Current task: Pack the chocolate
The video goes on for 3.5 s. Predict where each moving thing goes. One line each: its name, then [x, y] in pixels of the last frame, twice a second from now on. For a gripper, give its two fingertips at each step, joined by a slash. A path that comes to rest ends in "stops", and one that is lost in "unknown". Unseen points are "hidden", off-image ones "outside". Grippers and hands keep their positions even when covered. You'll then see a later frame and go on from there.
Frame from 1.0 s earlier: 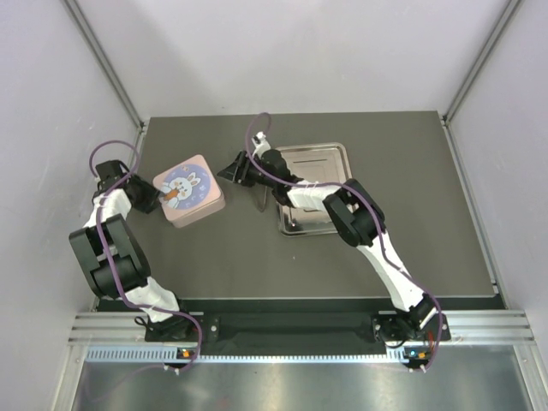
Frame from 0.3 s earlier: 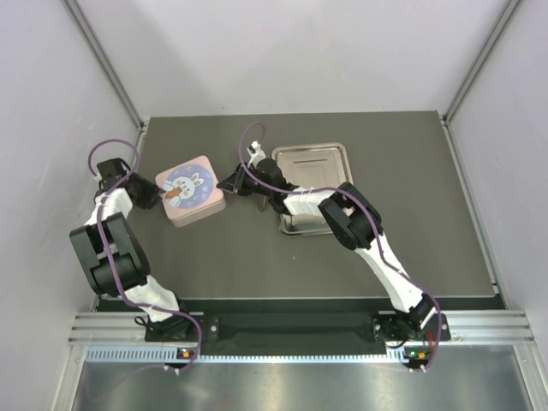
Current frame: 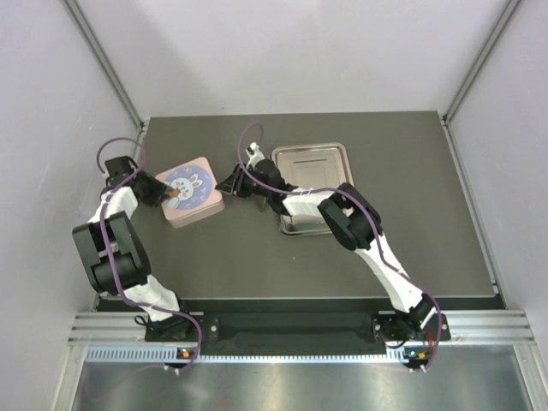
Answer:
robot's left gripper: [168, 195]/[172, 190] [173, 164]/[176, 161] [197, 163]/[198, 162] [190, 164]/[190, 163] [160, 184]/[161, 184] [171, 171]/[182, 163] [237, 184]/[258, 181] [225, 193]/[247, 197]
robot's right gripper: [216, 189]/[219, 190] [219, 185]/[227, 186] [235, 159]/[243, 159] [242, 168]/[249, 167] [247, 171]/[253, 170] [254, 164]/[271, 160] [324, 178]/[353, 178] [345, 196]/[377, 195]

